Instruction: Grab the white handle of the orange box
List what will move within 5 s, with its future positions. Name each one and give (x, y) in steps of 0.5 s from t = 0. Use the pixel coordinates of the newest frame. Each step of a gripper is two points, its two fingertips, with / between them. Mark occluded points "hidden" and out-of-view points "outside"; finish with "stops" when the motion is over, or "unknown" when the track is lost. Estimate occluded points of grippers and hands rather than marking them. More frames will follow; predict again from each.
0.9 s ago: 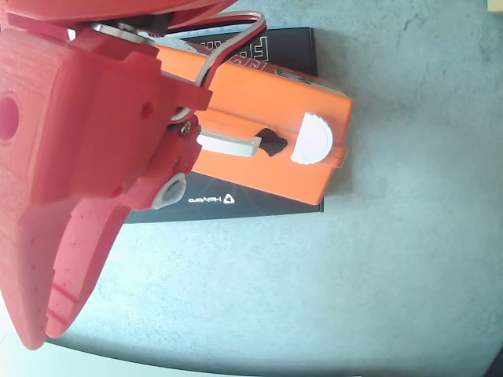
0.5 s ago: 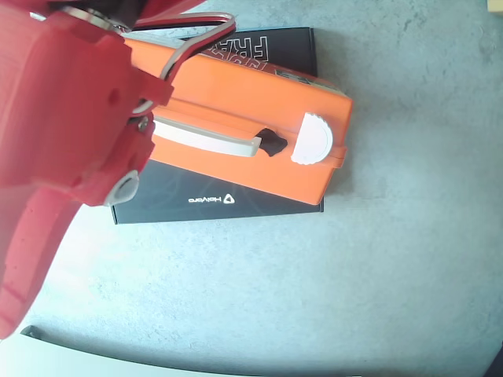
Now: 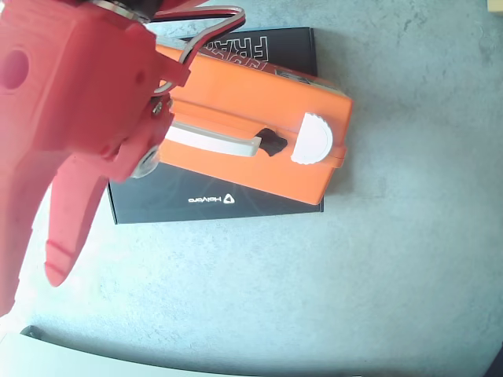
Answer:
orange box with white handle: (212, 116) (212, 116) (212, 116) (212, 116) (212, 116) (212, 116) (212, 116) (212, 116) (211, 120) (208, 127) (193, 167)
red robot gripper: (0, 318)/(55, 285) (2, 226)/(75, 210) (69, 157)/(94, 158) (123, 134)/(133, 125) (170, 91)/(170, 88) (179, 107)/(178, 102) (176, 129)/(174, 115) (185, 146)/(181, 124) (186, 170)/(184, 150) (174, 201)/(177, 187) (143, 241)/(152, 234)

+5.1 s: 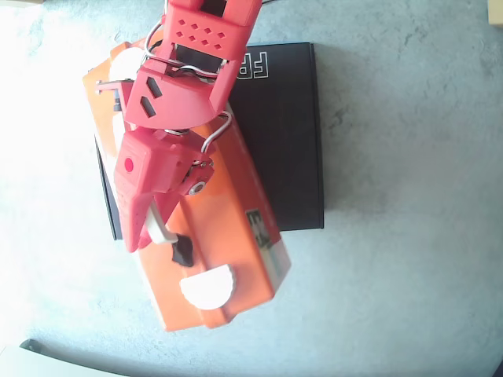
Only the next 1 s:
orange box with white handle: (186, 185) (110, 297) (102, 346)
red robot gripper: (131, 251)/(142, 246) (0, 375)/(24, 375) (0, 375)/(0, 375)

